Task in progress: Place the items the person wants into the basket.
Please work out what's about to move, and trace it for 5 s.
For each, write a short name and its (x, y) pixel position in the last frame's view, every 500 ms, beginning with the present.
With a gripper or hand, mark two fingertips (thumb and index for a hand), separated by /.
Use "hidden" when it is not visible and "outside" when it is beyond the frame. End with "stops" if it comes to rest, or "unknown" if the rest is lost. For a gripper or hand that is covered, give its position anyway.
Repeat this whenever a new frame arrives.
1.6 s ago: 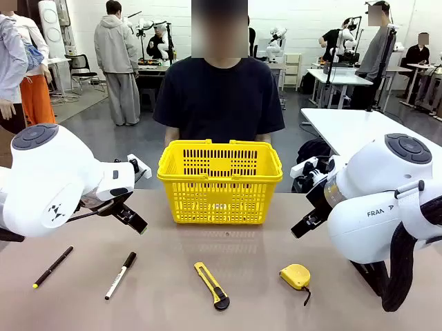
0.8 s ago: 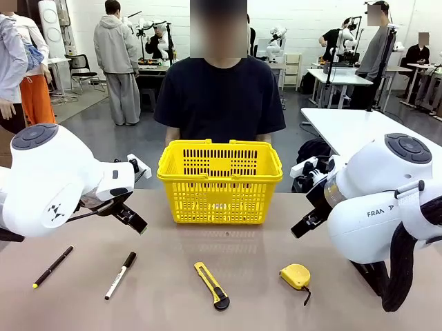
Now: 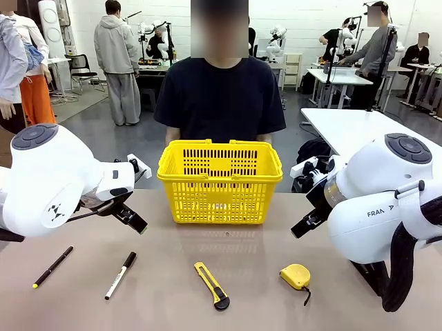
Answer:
robot's left gripper: (143, 230)/(121, 215) (150, 221)/(129, 204) (108, 168)/(91, 142) (90, 144)/(72, 115) (89, 145)/(72, 116) (6, 122)/(6, 110) outside outside outside stops
robot's right gripper: (319, 219)/(295, 234) (315, 205)/(292, 221) (351, 161)/(324, 181) (365, 147)/(337, 172) (366, 144)/(339, 169) (435, 140)/(434, 149) outside outside outside stops

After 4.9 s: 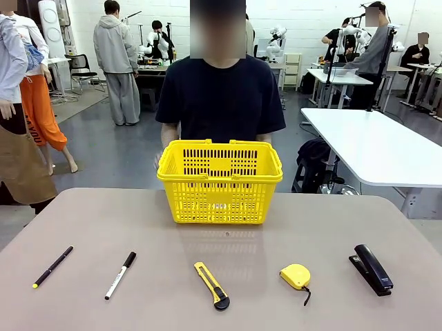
hand on the left: (162, 165)/(157, 171) (148, 171)/(143, 183) (135, 176)/(130, 195) (121, 181)/(116, 207) (121, 177)/(117, 202) (122, 172)/(118, 198) (125, 169)/(120, 194) (134, 167)/(129, 193) (135, 167)/(129, 192) (133, 167)/(127, 192) (134, 164)/(127, 186)
robot's left gripper: outside outside outside outside outside (5, 162)/outside (45, 225)/(18, 200) (66, 247)/(37, 226) (86, 241)/(53, 226) (84, 242)/(51, 226) (94, 259)/(64, 241)

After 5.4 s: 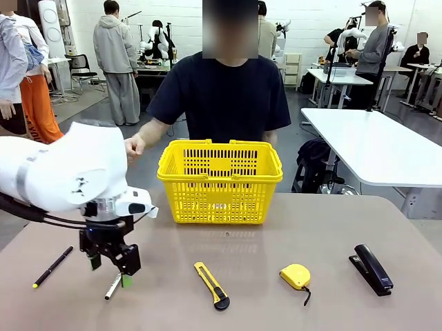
white marker with black cap: (121, 275) (121, 275) (121, 275) (121, 275) (121, 275) (121, 275) (121, 275) (122, 276) (116, 261) (91, 205) (86, 195)
robot's left gripper: (123, 283)/(95, 267) (139, 282)/(110, 270) (144, 273)/(114, 261) (142, 276)/(112, 264) (141, 277)/(110, 267) (133, 280)/(114, 274) (130, 280)/(116, 276) (126, 279)/(122, 278) (118, 273)/(114, 271) (92, 204)/(87, 203) (86, 196)/(82, 194)

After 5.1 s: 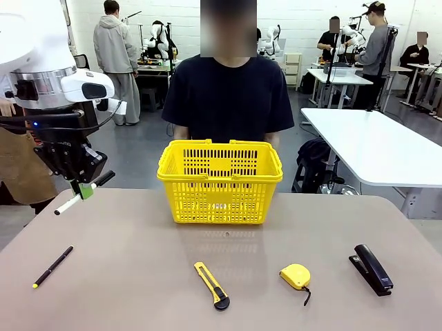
white marker with black cap: (85, 193) (107, 175) (189, 146) (202, 147) (203, 147) (206, 152) (211, 165) (211, 179) (211, 182) (213, 206) (215, 214)
robot's left gripper: (86, 196)/(82, 194) (109, 177)/(105, 176) (189, 150)/(187, 147) (201, 150)/(199, 147) (201, 150)/(199, 147) (206, 154)/(204, 151) (209, 169)/(208, 167) (207, 184)/(205, 182) (211, 191)/(202, 179) (210, 191)/(202, 180) (212, 188)/(201, 173)

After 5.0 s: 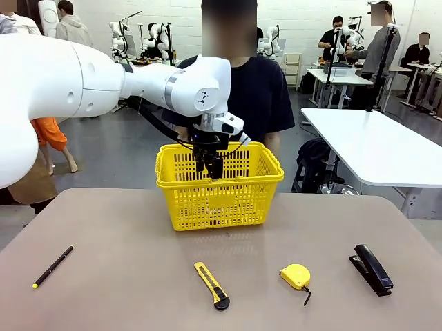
hand on the right: outside outside outside outside outside outside outside outside outside (240, 131)/(232, 133) (246, 59)/(247, 51)
robot's left gripper: (212, 188)/(201, 173) (206, 142)/(194, 126) (163, 141)/(148, 125) (144, 164)/(130, 145) (145, 164)/(131, 145) (144, 163)/(131, 144) (17, 107)/(32, 101) outside outside stops

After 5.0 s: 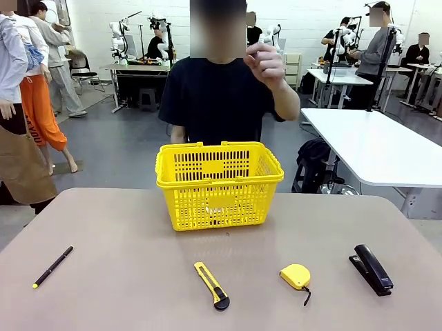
hand on the right: (246, 59)/(247, 51) (220, 174)/(211, 197) (218, 179)/(213, 202) (218, 178)/(212, 202) (218, 178)/(211, 202) (224, 172)/(218, 196) (228, 169)/(221, 192) (227, 170)/(220, 193) (230, 164)/(222, 185) (236, 149)/(229, 165) (255, 107)/(249, 108)
robot's left gripper: outside outside outside outside outside (107, 215)/(82, 191) (147, 228)/(113, 213) (160, 229)/(126, 217) (160, 228)/(125, 216) (179, 243)/(142, 231) (207, 262)/(170, 254)

